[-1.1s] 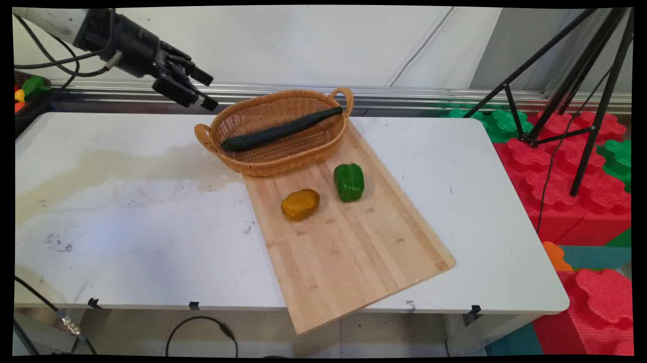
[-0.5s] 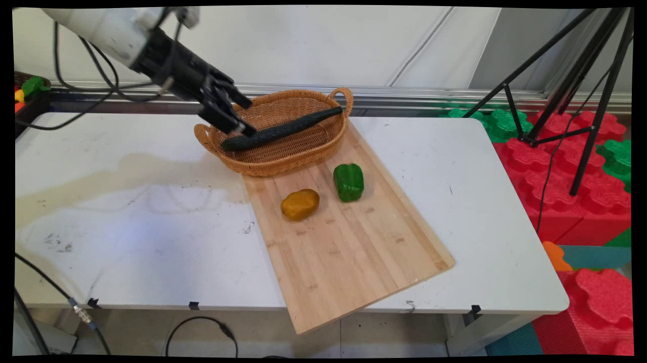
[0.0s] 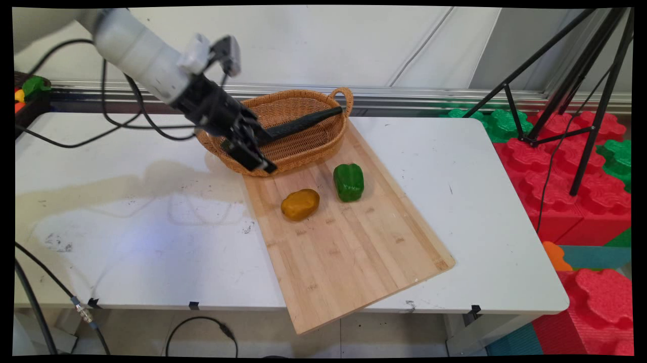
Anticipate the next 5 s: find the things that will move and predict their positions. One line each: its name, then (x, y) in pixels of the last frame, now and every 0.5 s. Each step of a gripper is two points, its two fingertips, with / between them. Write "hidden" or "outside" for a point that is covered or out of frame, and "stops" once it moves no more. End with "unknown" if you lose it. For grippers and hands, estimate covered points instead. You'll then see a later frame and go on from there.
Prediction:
yellow-brown potato: (300, 205) (300, 205) (303, 205) (307, 205) (309, 203) (303, 190) (298, 176) (287, 157) (268, 133) (261, 130) (263, 137)
black robot gripper: (273, 169)/(268, 139) (291, 195)/(285, 166) (300, 202)/(294, 175) (308, 207)/(302, 184) (315, 210)/(308, 190) (308, 197)/(302, 176) (302, 183)/(295, 162) (291, 164)/(285, 142) (273, 138)/(267, 118) (267, 135)/(261, 116) (269, 142)/(263, 124)

